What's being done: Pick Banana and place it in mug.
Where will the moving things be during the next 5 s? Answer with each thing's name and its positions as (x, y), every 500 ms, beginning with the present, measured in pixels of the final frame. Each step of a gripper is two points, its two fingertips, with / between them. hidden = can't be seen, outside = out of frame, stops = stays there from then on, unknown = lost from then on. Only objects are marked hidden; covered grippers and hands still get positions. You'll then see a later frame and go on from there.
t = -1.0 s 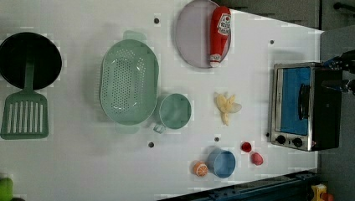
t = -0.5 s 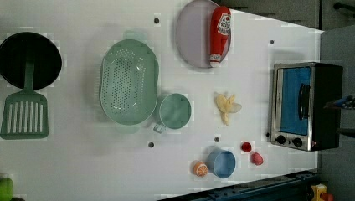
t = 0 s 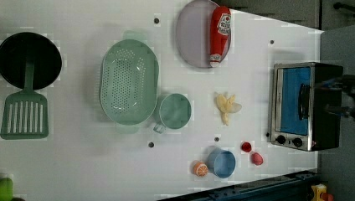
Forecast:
peeled toy banana: (227, 107) (227, 107) (227, 107) (225, 109) (229, 107) (250, 95) (283, 91) (276, 101) (230, 115) (204, 119) (186, 120)
black two-finger gripper: (314, 86)/(324, 108) (253, 98)/(270, 108) (234, 103)/(251, 107) (221, 109)/(232, 110) (221, 109)/(227, 109) (243, 97)/(249, 97) (272, 92)/(279, 93) (264, 102)/(271, 103) (219, 115)/(226, 117) (195, 119)/(202, 120) (187, 114)/(199, 118)

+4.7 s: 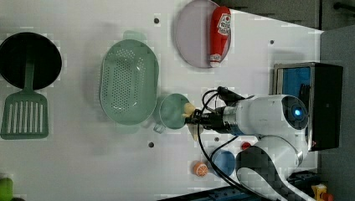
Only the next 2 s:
peeled toy banana: (192, 120) (181, 119) (174, 118) stops
black two-finger gripper: (185, 120)/(191, 121) (189, 108)/(205, 116) (191, 102)/(214, 113) outside outside

